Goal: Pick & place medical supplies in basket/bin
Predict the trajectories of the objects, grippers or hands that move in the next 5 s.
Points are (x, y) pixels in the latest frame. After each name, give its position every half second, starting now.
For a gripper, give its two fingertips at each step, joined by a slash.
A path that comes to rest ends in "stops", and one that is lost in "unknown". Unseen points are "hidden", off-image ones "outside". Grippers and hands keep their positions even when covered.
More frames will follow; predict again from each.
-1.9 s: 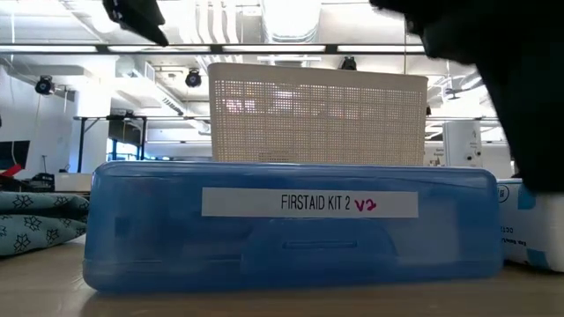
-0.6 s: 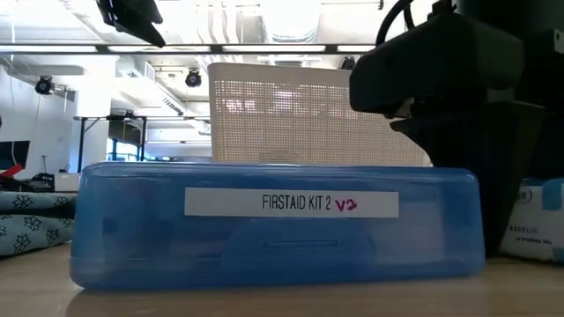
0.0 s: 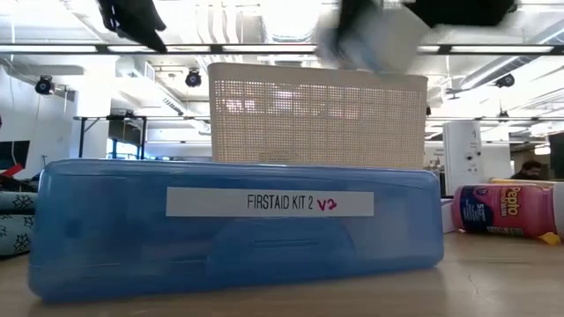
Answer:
pink Pepto-Bismol bottle: (511, 210) (511, 210) (511, 210) (512, 210) (514, 211) (512, 213) (510, 216) stops
yellow-orange package: (530, 208) (530, 208) (530, 208) (531, 208) (533, 209) (534, 211) (493, 166) (385, 55) (329, 58) hidden hidden
robot's left gripper: (166, 48)/(166, 30) (136, 82)/(133, 64) (120, 69)/(108, 36) (127, 68)/(114, 35) (129, 67)/(117, 35) (128, 67)/(116, 34) (128, 67)/(117, 34) (129, 68)/(121, 35) (127, 68)/(120, 34) (121, 77)/(112, 43) (124, 80)/(115, 43)
robot's right gripper: (337, 53)/(370, 73) (308, 23)/(327, 34) (301, 37)/(334, 57) (404, 23)/(454, 40) (493, 150)/(530, 145) (528, 218)/(562, 209) (515, 219)/(530, 217) (335, 3)/(351, 17) (317, 51)/(337, 61) (315, 22)/(348, 44) (432, 27)/(467, 64)

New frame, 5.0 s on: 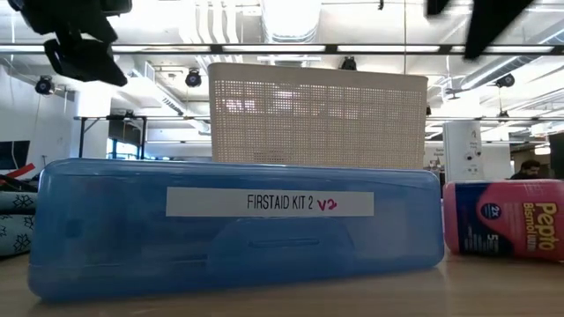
robot's left gripper: (124, 80)/(115, 43) (125, 78)/(116, 41) (126, 75)/(119, 36) (132, 71)/(125, 32) (137, 72)/(133, 35) (136, 76)/(131, 39) (132, 87)/(128, 53) (136, 84)/(135, 50) stops
robot's right gripper: (432, 27)/(467, 64) (507, 217)/(511, 200) (502, 257)/(498, 245) (359, 47)/(369, 61) (324, 60)/(339, 72) (328, 37)/(356, 61) (442, 72)/(421, 77) (397, 174)/(365, 162) (396, 206)/(362, 190) (411, 216)/(398, 205) (368, 157)/(368, 157)

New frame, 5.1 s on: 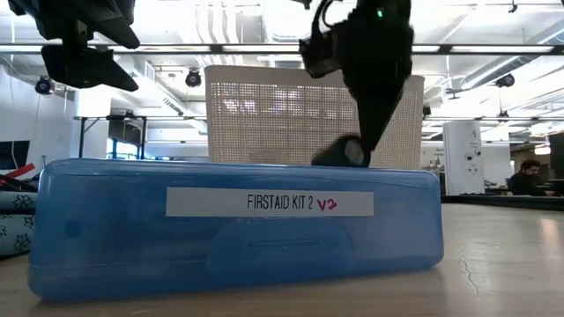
dark bandage roll: (340, 158) hidden hidden hidden hidden hidden hidden (368, 74) hidden hidden hidden
robot's left gripper: (136, 83)/(137, 48) (134, 84)/(135, 47) (133, 84)/(134, 47) (133, 84)/(134, 47) (133, 84)/(134, 47) (133, 84)/(135, 47) (133, 84)/(136, 46) (133, 84)/(136, 46) (139, 71)/(142, 29) (156, 121)/(159, 89) (190, 214)/(195, 210)
robot's right gripper: (369, 149)/(370, 149) (377, 123)/(381, 126) (384, 126)/(387, 125) (414, 167)/(374, 154) (405, 193)/(369, 178) (413, 213)/(382, 196) (414, 202)/(407, 198) outside (302, 56)/(318, 68) (328, 36)/(341, 41) outside/(363, 8)

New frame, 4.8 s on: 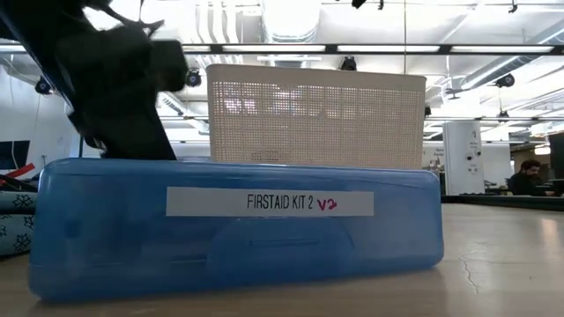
blue plastic first aid kit box: (236, 228) (259, 228) (282, 229) (296, 229) stops
white perforated basket: (316, 144) (316, 144) (316, 144) (316, 144) (316, 144) (316, 144) (316, 144) (316, 144) (316, 144) (310, 144) (304, 145)
robot's left gripper: (171, 187)/(175, 173) (198, 216)/(202, 225) (239, 189)/(245, 199) (260, 205)/(263, 210) (251, 205)/(251, 205) outside (281, 70)/(292, 61) (254, 32)/(265, 16) (187, 67)/(198, 51) (176, 81)/(187, 67) (177, 84)/(188, 71)
robot's right gripper: (338, 3)/(354, 10) (359, 12)/(378, 18) (368, 32)/(385, 33) (368, 35)/(384, 34) (366, 33)/(382, 32) outside outside (388, 77)/(400, 81) (344, 176)/(355, 169) (308, 202)/(325, 198) (306, 209)/(311, 208)

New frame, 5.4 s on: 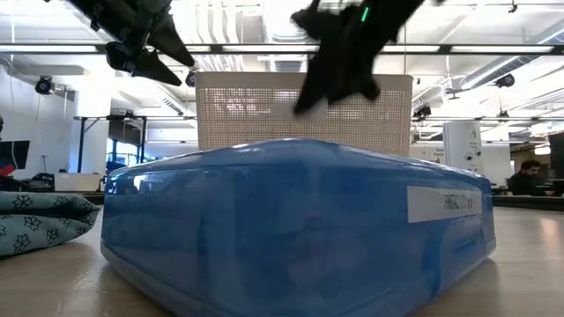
small white case with purple trim: (312, 108) (325, 50) hidden hidden hidden hidden hidden hidden hidden hidden hidden
robot's left gripper: (181, 80)/(194, 64) (207, 65)/(213, 36) (241, 114)/(229, 107) (280, 167)/(258, 180) (292, 181)/(268, 196) (299, 167)/(273, 182) (300, 187)/(273, 201) (298, 204)/(270, 217) (281, 203)/(261, 211) (294, 96)/(284, 87) (278, 12)/(284, 11)
robot's right gripper: (297, 117)/(299, 118) (317, 54)/(323, 58) (317, 42)/(332, 57) (336, 25)/(351, 41) (338, 22)/(353, 39) (338, 23)/(354, 40) (337, 25)/(354, 41) (333, 33)/(350, 48) (333, 34)/(350, 48) (344, 5)/(356, 23) outside

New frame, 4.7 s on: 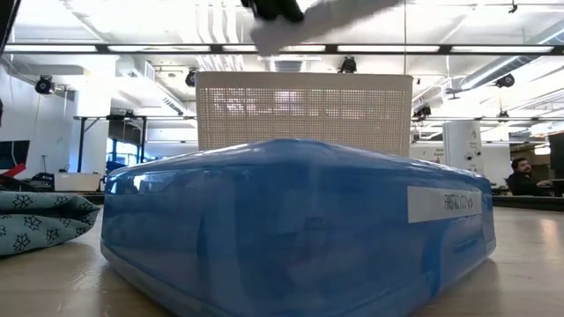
white pouch with dark blue print: hidden hidden hidden hidden hidden hidden hidden hidden (528, 200) (524, 198) (519, 191)
robot's left gripper: (298, 37)/(298, 24) (261, 55)/(269, 57) (247, 83)/(250, 89) outside outside (233, 3)/outside (340, 65)/(357, 5) (445, 112)/(488, 83) (449, 157)/(481, 163) (458, 187)/(485, 194) (444, 198)/(471, 202)
robot's right gripper: outside outside (401, 36)/(413, 58) (453, 89)/(458, 114) outside outside outside outside outside outside (506, 154)/(545, 175)

